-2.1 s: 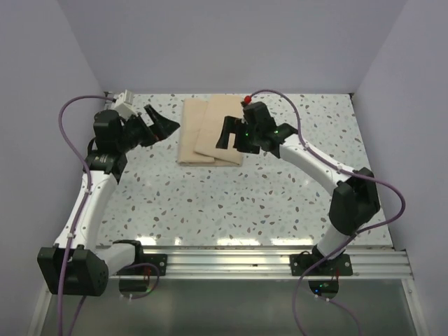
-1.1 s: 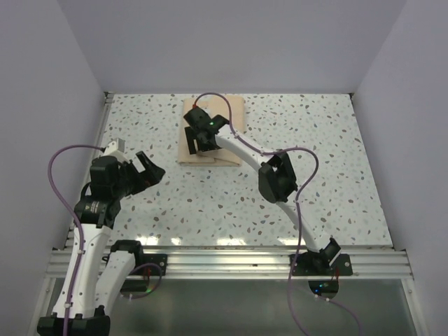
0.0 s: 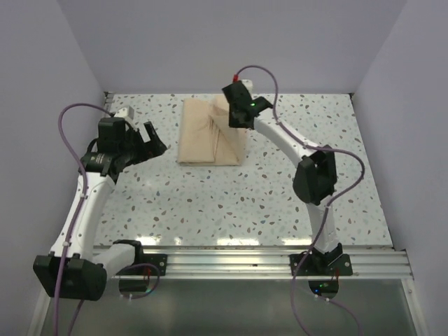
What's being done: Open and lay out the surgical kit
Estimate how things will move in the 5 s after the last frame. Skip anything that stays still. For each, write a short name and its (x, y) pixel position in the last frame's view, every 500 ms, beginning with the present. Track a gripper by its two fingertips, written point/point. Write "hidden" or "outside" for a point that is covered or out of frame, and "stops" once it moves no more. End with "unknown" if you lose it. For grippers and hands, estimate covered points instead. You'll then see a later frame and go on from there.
beige wrap cloth: (212, 132) (228, 132) (236, 134) (230, 134) (214, 136) (214, 136) (214, 136) (214, 136) (214, 136) (213, 143) (210, 168)
robot's left gripper: (143, 155)/(165, 147) (181, 150)/(202, 150) (202, 155)/(218, 160) (198, 142)/(198, 142) (126, 163)/(148, 152) (132, 175)/(154, 163) (129, 181)/(151, 168) (123, 186)/(146, 173) (119, 180)/(143, 167) (119, 158)/(144, 146) (124, 151)/(148, 139)
robot's right gripper: (237, 124)/(237, 124) (272, 150)/(294, 152) (282, 159)/(305, 163) (281, 143)/(304, 148) (266, 117)/(288, 122) (266, 99)/(284, 106) (268, 103)/(280, 109) (274, 106)/(275, 107) (270, 109)/(270, 109) (254, 136)/(254, 136) (284, 215)/(292, 215)

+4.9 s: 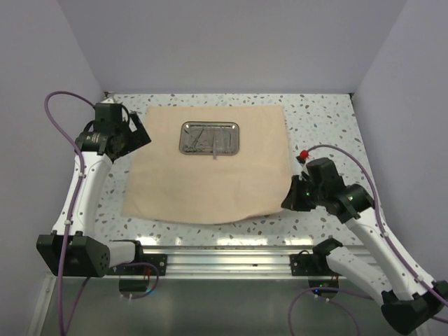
beige wrap cloth: (209, 165) (213, 177) stops
steel tweezers: (214, 146) (214, 149) (214, 149) (214, 149) (214, 149) (215, 149) (217, 148) (225, 138) (261, 174) (281, 210) (282, 213)
robot's left gripper: (123, 152)/(147, 140) (129, 146)/(152, 135) (156, 143)/(178, 136) (147, 152)/(170, 145) (143, 157)/(167, 149) (144, 158)/(168, 151) (144, 159)/(168, 151) (145, 155)/(169, 147) (156, 148)/(180, 142) (178, 133)/(199, 128) (195, 131)/(209, 130)
robot's right gripper: (283, 205)/(283, 205) (279, 209)/(300, 211) (224, 132)/(237, 135) (209, 161)/(222, 161) (207, 156)/(220, 156) (208, 151)/(220, 150) (217, 152)/(218, 152) (223, 135)/(225, 135) (259, 176)/(261, 176) (278, 212)/(281, 213) (272, 211)/(296, 213)

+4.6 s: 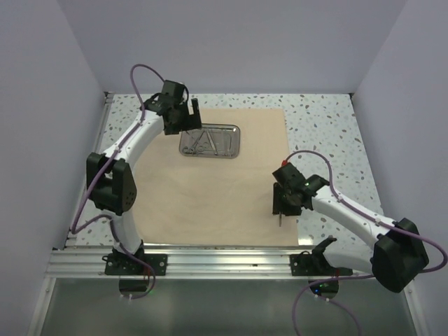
steel scissors: (196, 142) (196, 142) (196, 142) (196, 142) (195, 141) (191, 138) (187, 151) (202, 179) (217, 203) (223, 213) (223, 213)
robot's left gripper: (180, 132)/(201, 128) (196, 132)/(209, 131) (187, 125)/(198, 125) (186, 132)/(194, 132) (190, 132)/(191, 132) (187, 115)/(189, 115) (186, 133)/(188, 133) (225, 193)/(226, 193) (225, 165)/(239, 164) (201, 129)/(211, 126) (187, 131)/(196, 128)
robot's right gripper: (275, 213)/(285, 214) (272, 207)/(297, 210) (276, 205)/(301, 208) (276, 204)/(301, 206) (276, 203)/(301, 205) (275, 193)/(301, 195) (268, 180)/(294, 181) (268, 160)/(295, 163) (280, 165)/(308, 169) (292, 169)/(321, 174) (291, 170)/(320, 173)

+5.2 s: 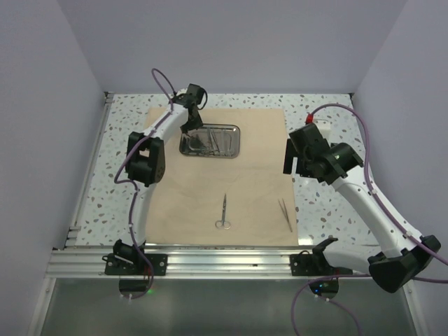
ring-handled steel forceps: (198, 142) (198, 142) (197, 141) (197, 137) (196, 125) (206, 157) (220, 207) (224, 213) stops
robot's left gripper: (187, 132)/(195, 129) (187, 134)/(193, 132) (189, 127)/(190, 127) (193, 123)/(193, 123) (192, 100)/(192, 100) (195, 126)/(195, 126) (218, 192)/(218, 192) (213, 182)/(225, 184) (208, 127)/(213, 127) (209, 132)/(215, 132) (212, 133)/(219, 133)
robot's right gripper: (292, 168)/(321, 171) (295, 166)/(324, 169) (293, 166)/(321, 168) (293, 163)/(321, 166) (294, 160)/(323, 164) (292, 158)/(320, 162) (292, 171)/(320, 175) (292, 172)/(320, 175) (293, 171)/(321, 174) stops

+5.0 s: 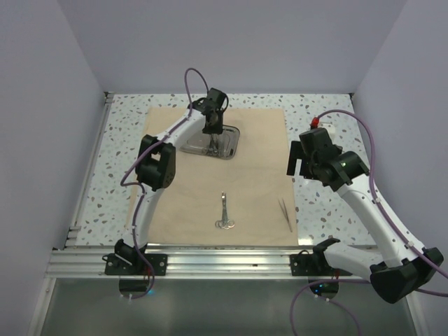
steel tweezers: (213, 140) (214, 141) (216, 141) (250, 174) (261, 193) (268, 209) stops
ring-handled steel forceps: (211, 143) (211, 143) (209, 143) (209, 143) hidden hidden hidden (209, 143) (209, 142) (208, 135) (207, 134)
robot's left gripper: (213, 133)/(219, 133) (214, 137)/(220, 137) (217, 137)/(217, 137) (243, 153)/(243, 153) (269, 209)/(273, 209) (245, 182)/(258, 180) (205, 134)/(215, 133) (204, 135)/(212, 134) (212, 133)/(212, 133) (207, 123)/(207, 123) (207, 124)/(215, 118)
robot's right gripper: (294, 169)/(322, 172) (295, 170)/(323, 173) (295, 169)/(323, 172) (302, 166)/(331, 172) (320, 170)/(348, 180) (317, 172)/(346, 183) (308, 174)/(337, 184) (303, 167)/(332, 176) (301, 164)/(330, 171) (302, 166)/(331, 172) (303, 168)/(332, 175)

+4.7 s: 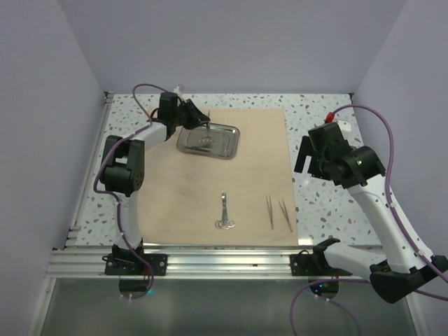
ring-handled steel forceps: (207, 131) (207, 137) (207, 143) (208, 143) (208, 143) (209, 144) (209, 143) (206, 143) (199, 142) (207, 147) (209, 148)
robot's left gripper: (207, 121)/(209, 119) (203, 125)/(211, 122) (203, 149)/(213, 150) (197, 150)/(205, 151) (203, 142)/(213, 143) (201, 148)/(211, 150) (207, 146)/(210, 147) (202, 146)/(206, 147) (189, 134)/(191, 135) (180, 165)/(193, 166) (208, 145)/(220, 143)
robot's right gripper: (302, 166)/(331, 173) (303, 171)/(332, 178) (303, 173)/(332, 181) (304, 174)/(332, 182) (304, 175)/(332, 183) (304, 175)/(332, 183) (303, 176)/(332, 183) (302, 175)/(331, 183) (300, 177)/(329, 184) (301, 184)/(330, 191) (304, 186)/(333, 192)

